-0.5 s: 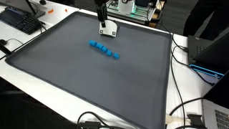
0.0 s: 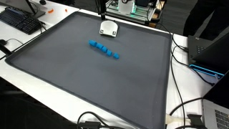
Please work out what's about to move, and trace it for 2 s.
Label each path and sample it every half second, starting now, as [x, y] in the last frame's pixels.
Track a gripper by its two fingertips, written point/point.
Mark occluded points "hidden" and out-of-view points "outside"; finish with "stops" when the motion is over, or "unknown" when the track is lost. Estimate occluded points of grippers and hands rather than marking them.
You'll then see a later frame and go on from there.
gripper: [100, 15]/[103, 20] [96, 10]/[106, 14] [97, 10]/[110, 14] [101, 11]/[115, 15] [104, 11]/[119, 14]

